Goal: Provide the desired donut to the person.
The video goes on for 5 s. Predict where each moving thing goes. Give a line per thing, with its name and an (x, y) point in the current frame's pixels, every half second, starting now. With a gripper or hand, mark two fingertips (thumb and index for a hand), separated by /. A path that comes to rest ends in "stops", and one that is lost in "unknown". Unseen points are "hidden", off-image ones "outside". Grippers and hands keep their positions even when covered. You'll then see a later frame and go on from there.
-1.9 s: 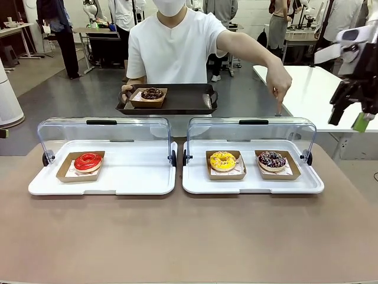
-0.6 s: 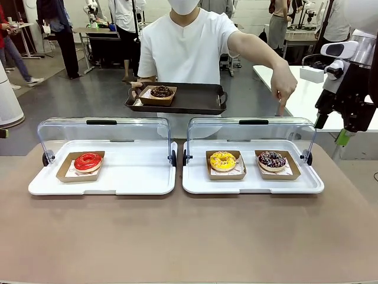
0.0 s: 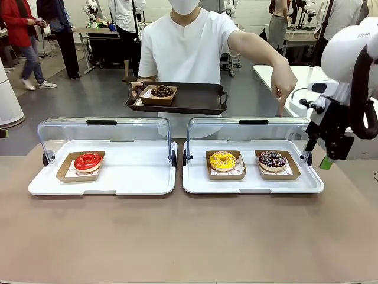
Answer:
hand on the right: (276, 98)/(280, 115) (275, 97)/(279, 115) (275, 97)/(279, 114) (275, 96)/(279, 113) (275, 96)/(279, 113) (276, 97)/(279, 114) (273, 94)/(276, 110) (257, 81)/(262, 89) (241, 84)/(246, 93) (226, 92)/(230, 103) (223, 93)/(227, 103)
robot's right gripper: (309, 151)/(324, 167) (305, 161)/(318, 178) (306, 159)/(318, 177) (301, 154)/(310, 172) (290, 162)/(296, 181) (288, 168)/(295, 186) (287, 170)/(292, 188) (290, 168)/(295, 186) (291, 169)/(296, 187) (291, 177)/(293, 182) (291, 179)/(292, 180)

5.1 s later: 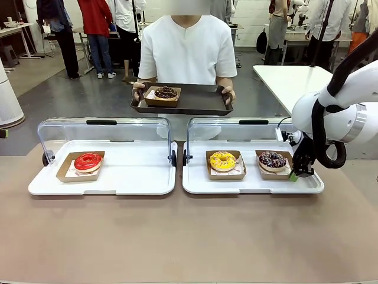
boxed chocolate donut with white sprinkles: (276, 164) (276, 163) (277, 165) (292, 170) (298, 140) (304, 111) (307, 104) (307, 105) (307, 104) (293, 86) (259, 71)
boxed chocolate donut with golden sprinkles: (163, 96) (164, 96) (163, 96) (165, 95) (165, 94) (165, 94) (163, 95) (158, 102) (157, 104) stops
black serving tray: (182, 99) (183, 99) (183, 99) (184, 99) (184, 98) (184, 97) (183, 99) (181, 105) (181, 107) stops
hand on the left: (145, 86)/(137, 98) (145, 87)/(138, 99) (144, 87)/(137, 99) (145, 88)/(139, 98) (145, 87)/(139, 97) (145, 86)/(139, 97) (141, 86)/(135, 98) (134, 90)/(127, 104) (132, 91)/(126, 105) (130, 92)/(124, 105) (129, 92)/(123, 106)
hand on the right: (223, 92)/(227, 103) (223, 92)/(228, 104) (223, 92)/(228, 103) (224, 92)/(230, 102) (225, 90)/(230, 101) (225, 89)/(230, 100) (226, 89)/(232, 101) (228, 93)/(235, 107) (230, 95)/(237, 110) stops
robot's right gripper: (291, 178)/(292, 181) (290, 178)/(290, 178) (293, 173)/(294, 173) (316, 175)/(316, 176) (329, 141)/(330, 141) (329, 105)/(329, 106) (331, 105)/(332, 105) (331, 105)/(332, 105) (331, 105)/(332, 105) (326, 98)/(326, 99) (278, 65)/(278, 66)

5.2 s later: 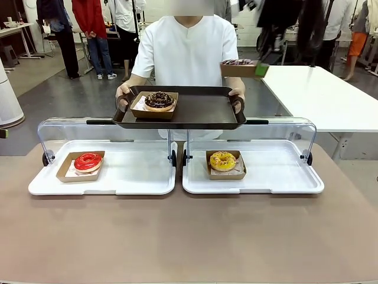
boxed chocolate donut with white sprinkles: (242, 69) (230, 71) (219, 74) (209, 77) (206, 84) (205, 93) (205, 99) (206, 101) (204, 101) stops
hand on the right: (229, 93)/(237, 109) (229, 93)/(236, 109) (229, 93)/(236, 108) (229, 92)/(236, 107) (228, 91)/(235, 107) (228, 91)/(235, 107) (228, 92)/(234, 107) (227, 92)/(233, 107) (225, 91)/(232, 107) stops
robot's right gripper: (260, 73)/(261, 73) (227, 80)/(227, 80) (227, 84)/(227, 84) (224, 81)/(224, 82) (219, 90)/(219, 91) (218, 99)/(218, 99) (218, 102)/(219, 104) (218, 99)/(220, 106) (219, 94)/(221, 106) (222, 91)/(225, 104) (262, 91)/(270, 106)

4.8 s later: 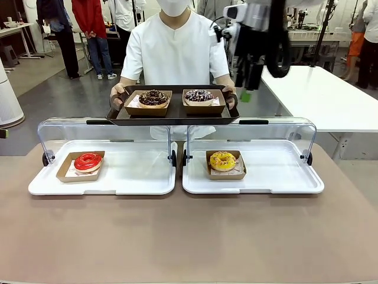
boxed chocolate donut with white sprinkles: (203, 101) (203, 98) (213, 89) (234, 84) (253, 77) (267, 73) (277, 75) (298, 82) (310, 89) (314, 93) (315, 93)
boxed chocolate donut with golden sprinkles: (149, 102) (151, 98) (168, 91) (201, 89) (235, 85) (263, 83) (287, 85) (313, 92) (326, 100) (331, 104) (332, 105)
black serving tray: (174, 105) (174, 102) (188, 94) (214, 91) (242, 84) (264, 81) (282, 83) (306, 90) (318, 97) (323, 101) (325, 102)
hand on the left: (123, 91)/(118, 104) (125, 87)/(120, 100) (142, 83)/(139, 94) (169, 85)/(172, 96) (207, 86)/(213, 94) (244, 86)/(250, 93) (275, 91)/(281, 96) (305, 99)/(311, 103) (323, 108)/(329, 113) (329, 111)/(335, 117) (330, 112)/(335, 118)
hand on the right: (223, 91)/(230, 106) (222, 88)/(229, 103) (222, 81)/(229, 92) (220, 74)/(228, 81) (232, 70)/(239, 73) (248, 67)/(254, 66) (256, 70)/(258, 72) (279, 76)/(277, 81) (293, 81)/(290, 86) (298, 84)/(295, 89) (299, 85)/(296, 89)
robot's right gripper: (240, 88)/(246, 102) (296, 101)/(305, 120) (309, 108)/(318, 128) (307, 107)/(316, 127) (307, 107)/(316, 127) (307, 107)/(316, 127) (317, 83)/(322, 97) (360, 94)/(365, 107) (377, 113)/outside outside outside

